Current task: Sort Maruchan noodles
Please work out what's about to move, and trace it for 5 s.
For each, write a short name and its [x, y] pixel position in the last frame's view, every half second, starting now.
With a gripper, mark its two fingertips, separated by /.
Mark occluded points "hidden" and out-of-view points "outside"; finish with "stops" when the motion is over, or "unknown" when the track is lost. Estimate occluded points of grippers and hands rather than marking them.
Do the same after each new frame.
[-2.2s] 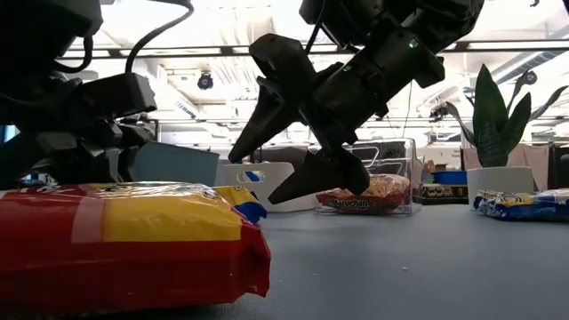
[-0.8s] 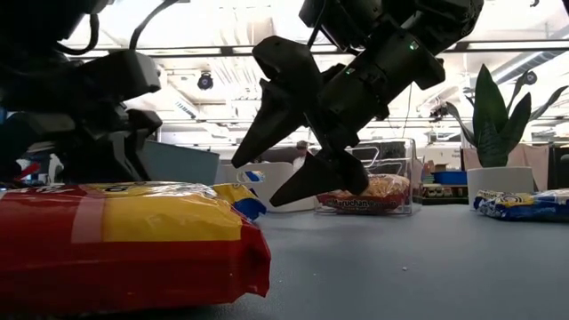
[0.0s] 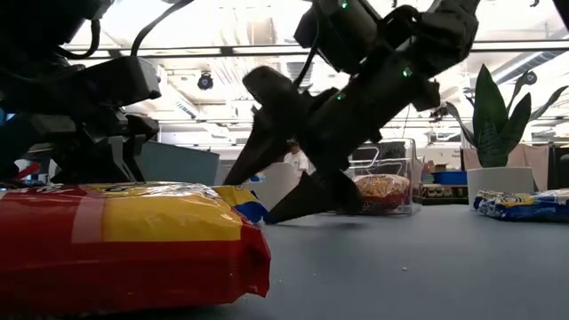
blue and yellow noodle packet: [201, 205] [196, 201] [196, 197] [196, 196] [195, 184] [190, 172] [184, 175] [181, 169] [178, 164] [191, 147] [227, 113]
robot's left gripper: [152, 206]/[149, 209] [151, 207]/[148, 210] [151, 207]/[147, 210] [152, 206]/[149, 208] [151, 189]/[148, 191] [167, 128]/[165, 128] [166, 129]/[164, 130] [173, 95]/[171, 95] [178, 71]/[177, 72] [177, 58]/[178, 60] [174, 54]/[175, 56]
robot's right gripper: [228, 190]/[264, 222] [201, 177]/[234, 215] [206, 180]/[225, 203] [207, 180]/[223, 200] [207, 175]/[223, 195] [206, 165]/[220, 185] [203, 158]/[217, 178] [208, 164]/[212, 171] [208, 156]/[212, 162] [208, 124]/[211, 129] [216, 99]/[216, 99]

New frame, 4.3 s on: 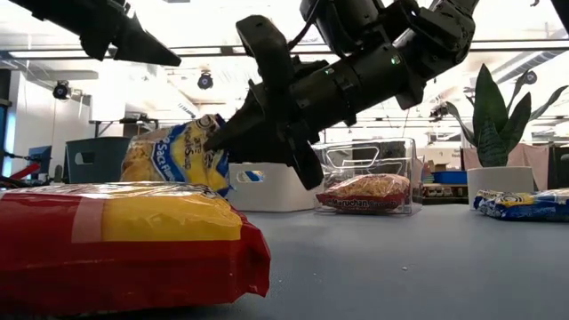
blue and yellow noodle packet: [176, 161] [212, 127] [249, 93] [296, 118] [313, 126] [299, 142] [297, 161] stops
robot's left gripper: [178, 60]/[178, 61] [174, 54]/[175, 56] [169, 46]/[170, 49] [189, 71]/[188, 73] [194, 82]/[193, 85] [194, 82]/[194, 84] [194, 82]/[194, 84] [194, 82]/[194, 84] [196, 78]/[196, 80] [234, 46]/[234, 45] [257, 98]/[259, 98]
robot's right gripper: [207, 149]/[211, 155] [212, 108]/[212, 109] [253, 68]/[253, 68] [307, 105]/[307, 105] [323, 116]/[323, 116] [305, 128]/[305, 128] [301, 136]/[304, 135] [307, 134]/[312, 133] [306, 94]/[306, 94] [329, 61]/[329, 61] [356, 43]/[356, 43]

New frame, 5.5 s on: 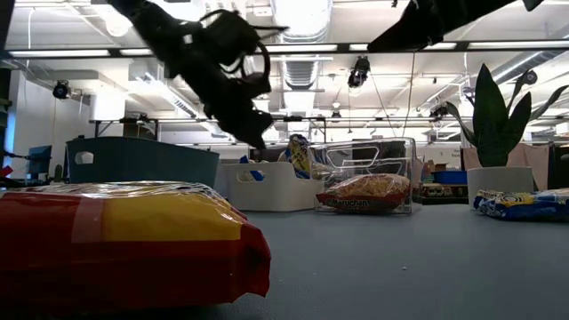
robot's left gripper: [261, 146]/[263, 147] [249, 144]/[252, 145] [243, 159]/[251, 162] [246, 156]/[256, 159] [248, 162]/[254, 164] [250, 161]/[250, 161] [249, 153]/[249, 153] [265, 151]/[265, 151] [268, 151]/[268, 151] [273, 148]/[273, 148] [280, 148]/[280, 148]

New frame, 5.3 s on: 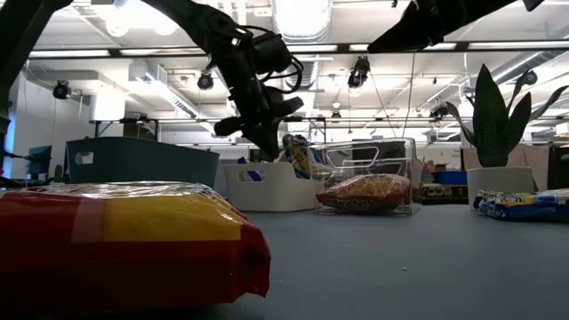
red and yellow noodle packet: [123, 249] [123, 249] [123, 249] [123, 249] [123, 249] [123, 249] [123, 249] [124, 244] [107, 219] [90, 194] [78, 176]
robot's left gripper: [274, 157]/[274, 157] [293, 145]/[293, 145] [274, 89]/[274, 89] [249, 98]/[249, 98] [263, 81]/[263, 81] [114, 71]/[114, 71] outside outside outside outside outside
robot's right gripper: [367, 50]/[367, 50] [367, 50]/[367, 50] [385, 56]/[385, 56] [418, 83]/[418, 83] [529, 92]/[529, 92] [550, 118]/[550, 118] [364, 76]/[368, 96] [252, 91]/[287, 155] [134, 80]/[211, 195] [132, 50]/[204, 162] [57, 115]/[156, 212]

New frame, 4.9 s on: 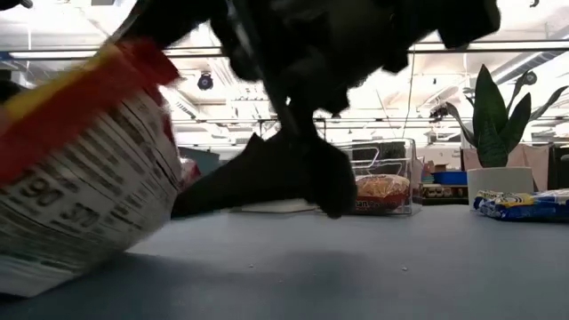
red and yellow noodle packet: [76, 174] [86, 182] [96, 190] [160, 150] [255, 194] [275, 207] [275, 207] [275, 208] [267, 206] [263, 203] [260, 200]
robot's left gripper: outside outside outside outside outside [176, 53]/[176, 53] [221, 136]/[221, 136] [211, 187]/[211, 187] [198, 205]/[198, 205] stops
robot's right gripper: [76, 100]/[168, 201] [76, 153]/[155, 217] [88, 160]/[140, 202] [142, 104]/[176, 140] [230, 60]/[243, 77] [315, 102]/[317, 104] [369, 165]/[372, 168] [346, 155]/[371, 185] [305, 131]/[335, 186] [288, 148]/[319, 202] [259, 151]/[283, 206]

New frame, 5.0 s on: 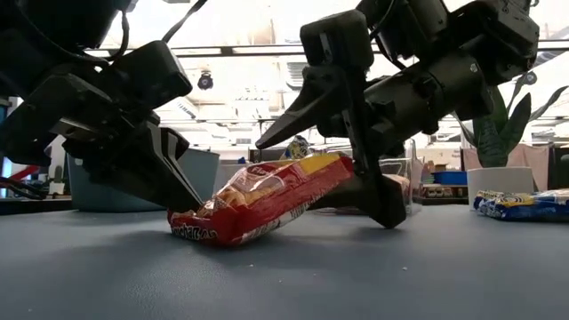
red and yellow noodle packet: [260, 200] [261, 198] [262, 196] [258, 159] [299, 85] [376, 125] [377, 157] [378, 175] [380, 180] stops
robot's left gripper: [197, 206]/[197, 206] [200, 203]/[200, 203] [201, 187]/[201, 187] [190, 96]/[190, 96] [194, 14]/[194, 14] [202, 33]/[202, 33] [203, 37]/[203, 37] stops
robot's right gripper: [259, 151]/[283, 206] [261, 157]/[275, 191] [264, 163]/[272, 184] [265, 131]/[271, 153] [299, 65]/[303, 81] [378, 111]/[385, 112] [372, 146]/[378, 146] [372, 144]/[381, 141] [361, 117]/[371, 115] [380, 135]/[383, 135] [380, 160]/[380, 160]

